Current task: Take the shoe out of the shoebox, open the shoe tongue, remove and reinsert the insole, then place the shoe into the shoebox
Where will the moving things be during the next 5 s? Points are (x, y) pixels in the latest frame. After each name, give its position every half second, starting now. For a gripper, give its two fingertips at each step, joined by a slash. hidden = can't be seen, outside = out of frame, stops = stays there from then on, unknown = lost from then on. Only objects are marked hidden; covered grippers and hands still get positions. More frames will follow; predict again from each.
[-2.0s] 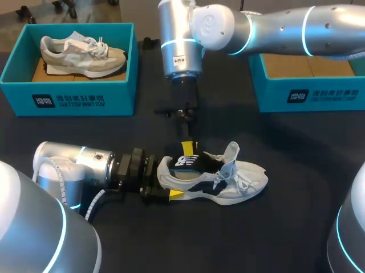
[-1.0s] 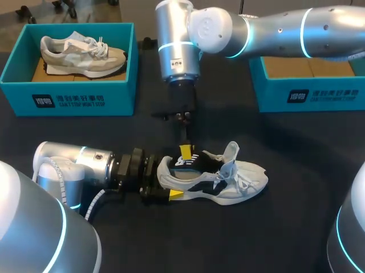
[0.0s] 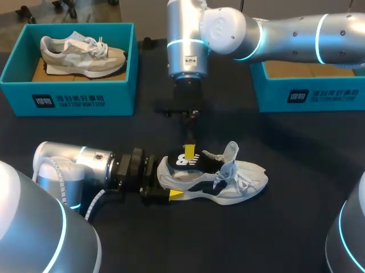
black insole with white logo: (209, 168) (200, 167) (194, 165) (190, 164) stops
robot's right gripper: (190, 160)/(190, 160) (178, 161)/(178, 161) (170, 160)/(169, 160) (164, 158)/(162, 158) (177, 151)/(169, 151) (186, 151)/(174, 151) (188, 148)/(181, 151) (191, 148)/(186, 151) (190, 152)/(188, 155) (185, 153)/(183, 155) (182, 154)/(180, 156)

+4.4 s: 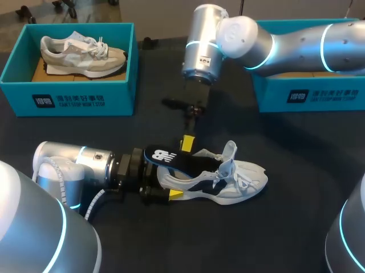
black insole with white logo: (190, 164) (190, 164) (190, 164) (190, 164) (190, 164) (192, 164) (189, 161) (183, 155) (176, 144) (168, 116) (174, 102)
robot's right gripper: (187, 153)/(184, 155) (183, 154)/(181, 156) (181, 156)/(178, 159) (181, 160)/(178, 163) (181, 163)/(178, 166) (182, 163)/(180, 165) (178, 162)/(178, 163) (168, 148)/(167, 148) (161, 142)/(160, 142) (157, 112)/(156, 112) (158, 105)/(158, 105)

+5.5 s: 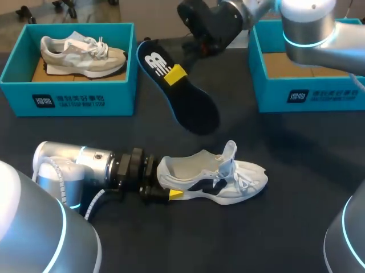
black insole with white logo: (180, 89) (184, 80) (196, 78) (198, 79) (205, 86) (211, 88) (226, 84) (241, 88) (249, 93) stops
robot's left gripper: (186, 170)/(183, 192) (186, 170)/(183, 192) (186, 170)/(183, 192) (186, 170)/(183, 192) (186, 170)/(183, 192) (186, 170)/(183, 192) (186, 170)/(183, 192) (186, 170)/(183, 192) (186, 170)/(183, 192) (177, 165)/(173, 189) (163, 161)/(160, 185)
robot's right gripper: (167, 83)/(166, 83) (172, 73)/(172, 72) (182, 69)/(182, 69) (185, 70)/(184, 70) (194, 81)/(193, 80) (198, 77)/(197, 77) (213, 71)/(212, 71) (232, 75)/(231, 75) (238, 81)/(238, 80) stops

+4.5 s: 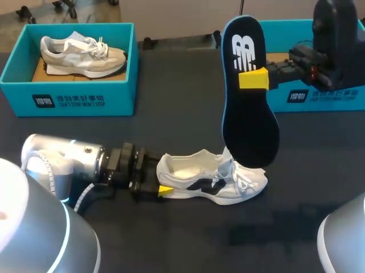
robot's left gripper: (177, 165)/(173, 189) (163, 161)/(160, 185) (152, 159)/(151, 184) (149, 160)/(148, 185) (150, 153)/(152, 180) (151, 148)/(151, 175) (153, 147)/(152, 174) (162, 142)/(160, 170) (180, 131)/(177, 159) (194, 139)/(190, 164) (200, 153)/(198, 171)

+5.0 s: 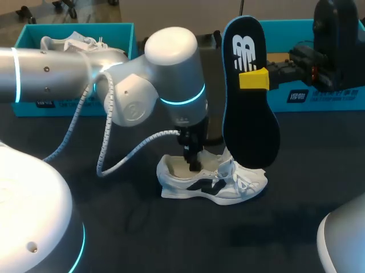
white sneaker with black logo: (211, 178) (211, 178) (206, 175) (200, 176) (191, 179) (187, 184) (193, 189) (197, 192) stops
robot's left gripper: (200, 153)/(198, 171) (202, 166)/(202, 167) (201, 160)/(201, 161) (196, 153)/(195, 154) (194, 159)/(192, 159) (195, 169)/(193, 169) (201, 177)/(200, 178) (211, 178)/(206, 178) (228, 151)/(200, 160) (214, 118)/(187, 135) (205, 108)/(183, 128)

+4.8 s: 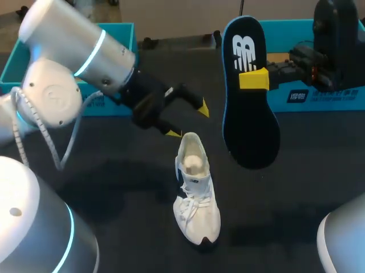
black insole with white logo: (250, 95) (250, 93) (251, 91) (249, 88) (241, 84) (233, 80) (224, 78) (213, 79) (211, 82) (210, 85) (205, 82)
robot's left gripper: (206, 115)/(182, 133) (205, 94)/(190, 117) (201, 81)/(193, 106) (196, 73)/(191, 99) (196, 73)/(191, 99) (186, 67)/(186, 94) stops
robot's right gripper: (239, 83)/(239, 82) (239, 82)/(239, 82) (239, 83)/(239, 82) (239, 66)/(239, 66) (223, 45)/(222, 45) (223, 50)/(223, 50) (219, 54)/(219, 54) (202, 55)/(202, 56) (201, 56)/(201, 56) (200, 57)/(200, 58) (196, 54)/(196, 55)

